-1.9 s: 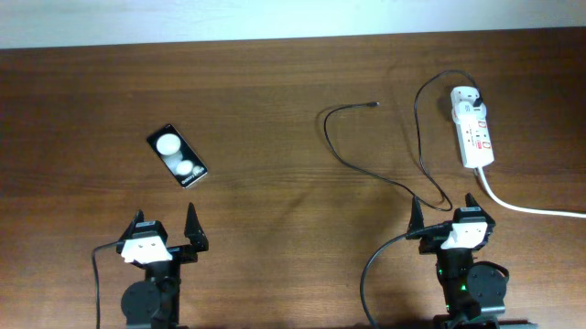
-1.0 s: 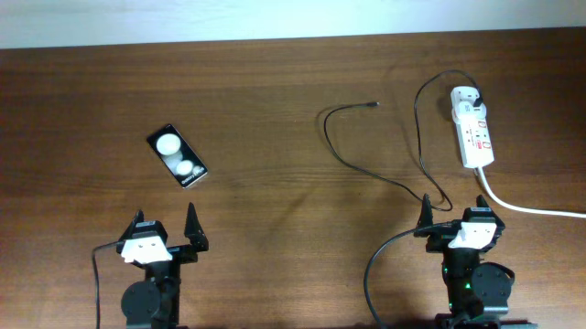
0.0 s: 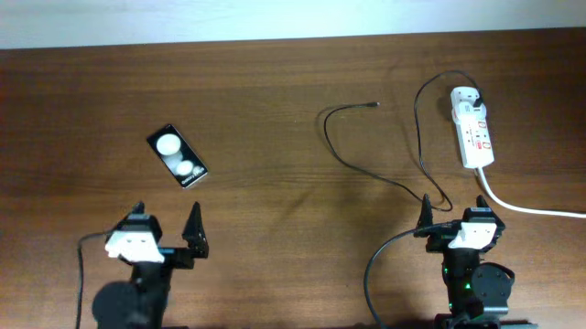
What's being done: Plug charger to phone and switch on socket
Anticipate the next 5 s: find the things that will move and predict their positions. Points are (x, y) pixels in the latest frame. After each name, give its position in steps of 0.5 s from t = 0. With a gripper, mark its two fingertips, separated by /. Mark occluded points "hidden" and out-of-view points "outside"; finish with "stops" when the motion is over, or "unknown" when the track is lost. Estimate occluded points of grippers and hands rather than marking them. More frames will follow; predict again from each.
black Galaxy phone: (177, 156) (177, 156) (177, 156) (177, 156) (177, 156) (177, 156) (177, 156) (177, 156) (174, 158) (175, 162) (181, 136)
robot's left gripper: (144, 205)/(196, 204) (152, 196)/(203, 196) (147, 177)/(196, 169) (135, 171)/(184, 156) (145, 137)/(189, 121) (147, 158)/(179, 133) (164, 164)/(194, 140) (163, 167)/(191, 144) (162, 168)/(188, 146) (165, 170)/(186, 151) (158, 158)/(182, 139)

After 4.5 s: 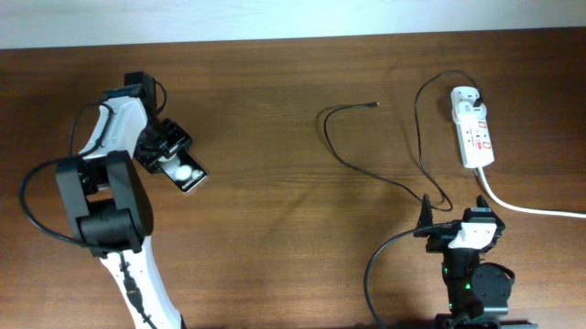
black Galaxy phone: (175, 162) (181, 136) (187, 110) (197, 134) (245, 160) (299, 171) (295, 143) stops
robot's left gripper: (165, 170)/(186, 151) (158, 158)/(182, 139) (164, 111)/(193, 91) (180, 128)/(222, 119) (232, 150)/(266, 142) (288, 173)/(310, 162) (286, 149)/(295, 128) (289, 152)/(295, 124) stops
robot's right gripper: (427, 196)/(478, 197) (427, 196)/(478, 197) (427, 196)/(478, 197) (427, 196)/(478, 197) (427, 196)/(478, 197) (427, 196)/(478, 197) (384, 213)/(411, 206) (364, 258)/(368, 235) (343, 199)/(379, 171) (264, 187)/(311, 161) (276, 162)/(309, 150)

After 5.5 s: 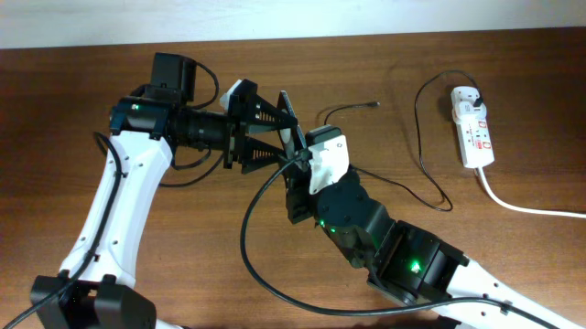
black Galaxy phone: (293, 144) (299, 144) (351, 161) (394, 192) (376, 199) (336, 182) (297, 172) (292, 165) (286, 162) (266, 167) (241, 190)
robot's left gripper: (289, 152)/(295, 123) (288, 151)/(293, 122) (290, 122)/(291, 101) (166, 264)/(222, 294) (214, 210)/(239, 180) (284, 188)/(285, 166) (283, 168)/(285, 138) (296, 160)/(297, 148) (296, 157)/(296, 155) (264, 161)/(265, 160) (244, 189)/(244, 188)
robot's right gripper: (280, 157)/(296, 151) (295, 152)/(296, 151) (352, 166)/(353, 166) (404, 207)/(405, 207) (373, 204)/(374, 204) (336, 183)/(337, 184) (287, 181)/(287, 182) (291, 172)/(291, 172) (289, 168)/(289, 180) (273, 182)/(287, 207) (312, 192)/(343, 213)

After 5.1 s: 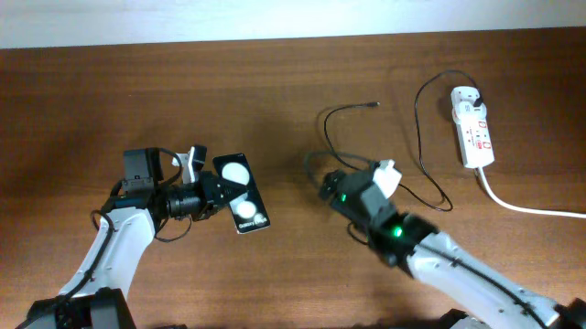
black Galaxy phone: (241, 194) (237, 194) (235, 194) (235, 194) (235, 195) (235, 195) (236, 195) (252, 180) (280, 150) (279, 152) (279, 155)
black charger cable: (403, 146) (403, 146) (403, 146) (407, 154) (409, 159) (410, 161) (414, 166) (416, 178) (407, 190) (400, 191) (398, 191)
robot's left gripper: (244, 189)/(244, 188) (240, 189)/(240, 189) (238, 189)/(238, 189) (237, 189)/(238, 189) (238, 190)/(238, 190) (238, 190)/(238, 190) (238, 191)/(238, 190) (247, 176)/(247, 176) (283, 144)/(283, 144) (283, 150)/(284, 150) (285, 153)/(285, 152)
robot's right gripper: (327, 177)/(359, 200) (354, 97)/(380, 116) (346, 101)/(352, 108) (312, 163)/(327, 163) (321, 154)/(347, 158) (327, 154)/(338, 154) (341, 167)/(341, 167) (401, 219)/(402, 219) (313, 247)/(313, 247) (303, 226)/(303, 225) (298, 227)/(298, 227)

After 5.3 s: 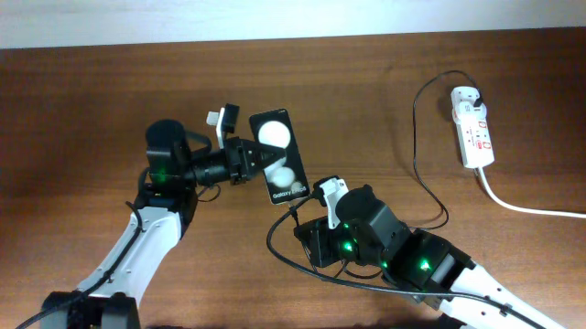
black Galaxy phone: (279, 156) (275, 157) (275, 157) (268, 152) (288, 156) (308, 160) (309, 171) (302, 180) stops
robot's left gripper: (283, 153)/(283, 153) (278, 154)/(278, 154) (278, 154)/(278, 154) (273, 151)/(273, 150) (278, 164)/(278, 164) (315, 160)/(316, 160) (306, 178)/(315, 174) (280, 182)/(313, 170) (208, 169)/(252, 163) (107, 262)/(170, 254) (83, 327)/(149, 314)
robot's right gripper: (296, 232)/(297, 232) (292, 234)/(292, 234) (292, 231)/(293, 231) (282, 221)/(283, 221) (291, 220)/(310, 209) (373, 264)/(410, 238) (384, 260)/(428, 238) (385, 271)/(429, 248) (366, 285)/(395, 259) (382, 247)/(383, 247) (378, 238)/(391, 244)

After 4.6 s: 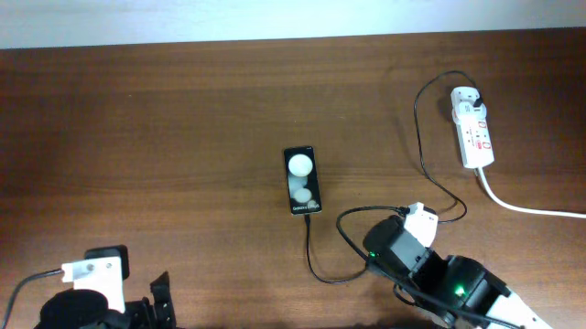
robot's left gripper: (106, 283)/(170, 275) outside/(145, 324) outside/(143, 327) outside outside outside outside outside (87, 281)/(147, 266) (145, 211)/(191, 202) (147, 212)/(193, 203)
robot's right gripper: (382, 247)/(382, 247) (379, 234)/(389, 239) (464, 181)/(464, 181) (500, 122)/(501, 122) (494, 120)/(494, 120) (486, 119)/(486, 119) (480, 140)/(480, 140) outside outside outside outside

